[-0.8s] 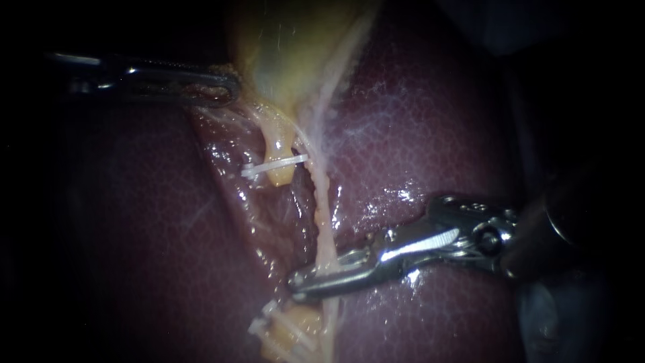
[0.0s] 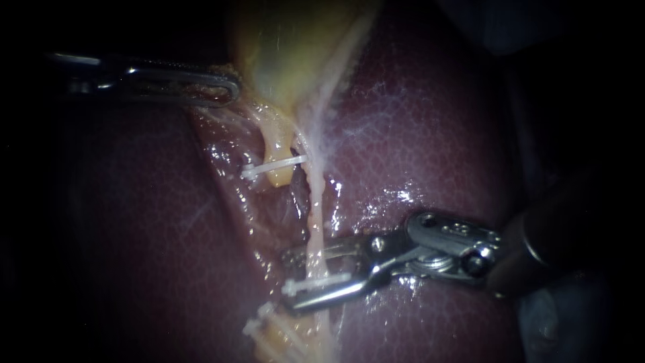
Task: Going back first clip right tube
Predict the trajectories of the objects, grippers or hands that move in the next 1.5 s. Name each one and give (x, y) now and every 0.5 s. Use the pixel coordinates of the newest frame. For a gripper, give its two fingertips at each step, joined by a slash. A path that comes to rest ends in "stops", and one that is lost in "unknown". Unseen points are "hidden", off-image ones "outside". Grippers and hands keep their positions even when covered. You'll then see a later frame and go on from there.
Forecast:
left gripper: (236, 80)/(238, 94) (236, 79)/(238, 92) (235, 78)/(236, 92) (258, 92)/(255, 108)
right gripper: (284, 258)/(286, 305) (343, 217)/(340, 282) (394, 174)/(398, 243) (393, 174)/(397, 242)

